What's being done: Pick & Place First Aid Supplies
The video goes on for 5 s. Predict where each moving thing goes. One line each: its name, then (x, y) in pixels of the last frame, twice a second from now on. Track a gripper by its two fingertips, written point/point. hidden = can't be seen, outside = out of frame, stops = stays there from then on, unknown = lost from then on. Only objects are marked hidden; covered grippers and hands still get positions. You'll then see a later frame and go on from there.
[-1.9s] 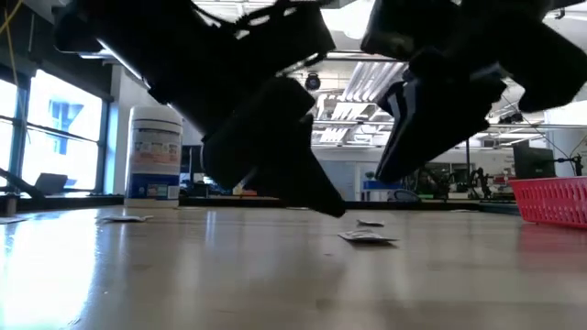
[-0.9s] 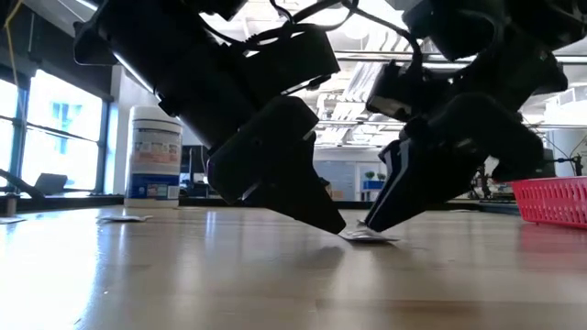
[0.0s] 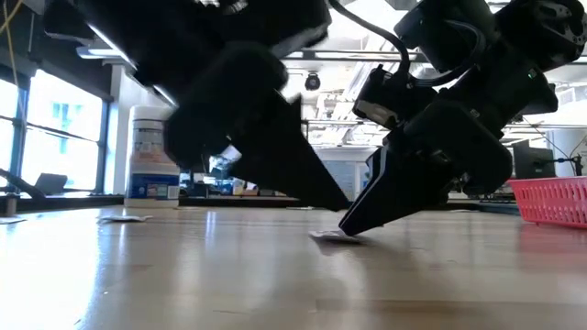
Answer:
small white sachet: (338, 237) (336, 238) (336, 238) (335, 238) (301, 209) (236, 153) hidden hidden hidden hidden hidden
robot's left gripper: (333, 193)/(338, 203) (327, 232)/(330, 249) (329, 239)/(335, 252) (326, 253)/(326, 254) (326, 204)/(326, 204) (189, 92)/(189, 92) outside outside outside outside (129, 24)/(133, 17)
robot's right gripper: (350, 247)/(348, 243) (347, 245)/(346, 241) (346, 243)/(344, 240) (360, 171)/(357, 172) (383, 117)/(378, 121) (381, 118)/(377, 122) (376, 116)/(374, 120) (378, 122)/(374, 127) (372, 127)/(368, 131) (359, 159)/(358, 157) (365, 174)/(364, 172)

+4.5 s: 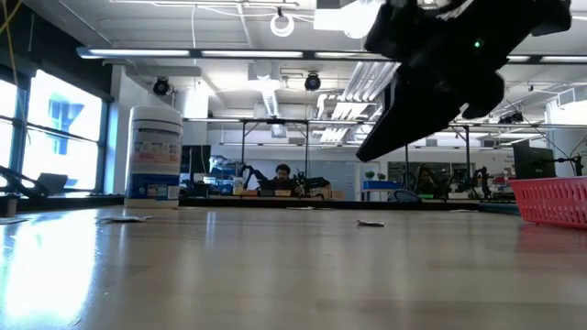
small white sachet: (370, 224) (370, 224) (370, 224) (370, 224) (370, 224) (370, 224) (372, 223) (368, 214) (356, 200) (341, 185) (309, 158)
robot's left gripper: outside (129, 24)/(133, 17) (154, 44)/(162, 42) (189, 77)/(197, 77) (220, 104)/(227, 107) (235, 109)/(242, 112) (235, 110)/(242, 113) (240, 111)/(247, 114) (284, 120)/(287, 119) (300, 172)/(309, 183) (328, 183)/(337, 196)
robot's right gripper: (359, 159)/(358, 157) (365, 174)/(364, 172) (377, 187)/(376, 184) (385, 210)/(384, 205) (370, 206)/(368, 202) (351, 224)/(352, 219) (358, 227)/(360, 224) (358, 221)/(359, 221) (340, 174)/(340, 174) (331, 156)/(330, 156) (329, 144)/(329, 144)

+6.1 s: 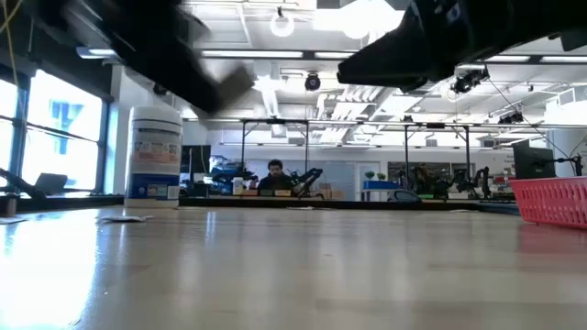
robot's left gripper: (217, 106)/(217, 106) outside outside outside (75, 29)/(64, 18) (144, 139)/(150, 143) (175, 154)/(183, 157) (159, 176)/(166, 179) (154, 178)/(162, 181) (159, 204)/(171, 207) (146, 211)/(159, 214)
robot's right gripper: (338, 72)/(337, 78) (338, 93)/(338, 99) (338, 94)/(338, 99) (338, 93)/(338, 99) (336, 95)/(336, 101) (332, 86)/(333, 92) stops

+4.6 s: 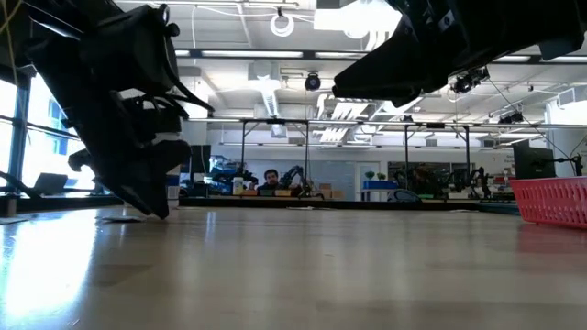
square printed wipe packet: (125, 219) (116, 219) (104, 220) (89, 220) (73, 221) (76, 221) (77, 221) (78, 219) (79, 217) (113, 200) (213, 149)
robot's left gripper: (154, 208)/(166, 212) (139, 212)/(152, 216) (117, 213)/(128, 217) (97, 198)/(106, 201) (79, 218)/(86, 225) (108, 213)/(114, 222) (123, 204)/(132, 210) (109, 217)/(121, 222) (115, 222)/(115, 222) (142, 202)/(142, 202) (234, 135)/(234, 135)
robot's right gripper: (335, 84)/(333, 92) (335, 83)/(333, 91) (335, 83)/(333, 91) (335, 83)/(333, 91) (335, 84)/(333, 92) (335, 84)/(333, 91) (335, 83)/(333, 91) (335, 83)/(333, 91) (335, 83)/(333, 91) (331, 75)/(330, 84) (332, 37)/(324, 50)

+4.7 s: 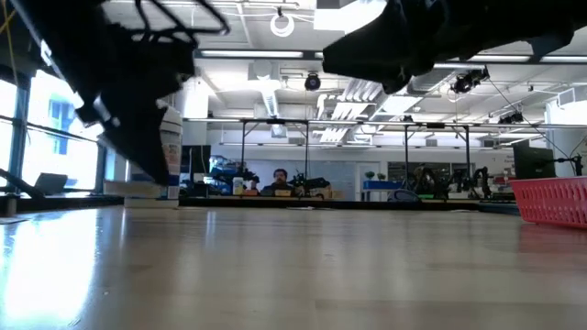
square printed wipe packet: (134, 189) (266, 123) (286, 100) (304, 75) (313, 77) (414, 98) (551, 134) (581, 169) hidden hidden hidden
robot's left gripper: (169, 179)/(169, 179) (295, 97)/(295, 97) (314, 61)/(314, 61) (332, 26)/(332, 26) (332, 37)/(332, 35) (271, 17)/outside (241, 58)/(242, 44) (240, 71)/(242, 59) (240, 71)/(241, 59) (240, 72)/(241, 59) (233, 78)/(234, 67)
robot's right gripper: (324, 57)/(323, 68) (349, 39)/(334, 53) (337, 59)/(320, 71) (331, 69)/(320, 76) (324, 74)/(323, 74) (404, 94)/(404, 94) (548, 123)/(548, 123) outside outside (473, 97)/(474, 98) (332, 117)/(335, 118)

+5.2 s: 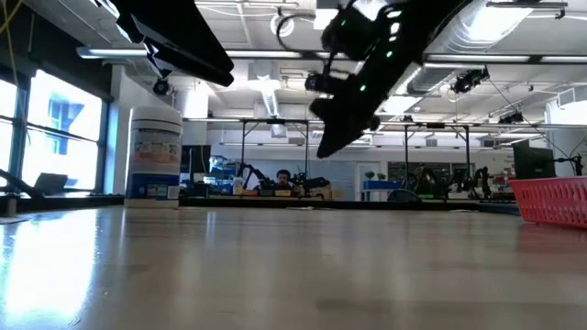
flat white packet: (321, 209) (321, 209) (321, 209) (324, 209) (345, 211) (356, 212) (356, 212) (353, 212) (340, 217) (319, 225) (327, 229)
robot's left gripper: (232, 79)/(231, 67) (226, 85)/(226, 75) (227, 84)/(226, 74) (229, 82)/(228, 72) (184, 75)/(176, 62) (120, 41)/(94, 22) (129, 45)/(106, 27) (131, 44)/(108, 27) (139, 39)/(118, 22) (168, 42)/(158, 31) (244, 137)/(241, 140)
robot's right gripper: (320, 154)/(324, 153) (316, 186)/(321, 187) (320, 192)/(326, 193) (323, 208)/(328, 208) (364, 216)/(367, 215) (364, 210)/(365, 207) (344, 184)/(348, 182) (354, 221)/(359, 220) (335, 228)/(339, 227) (305, 226)/(309, 226) (347, 192)/(347, 191)

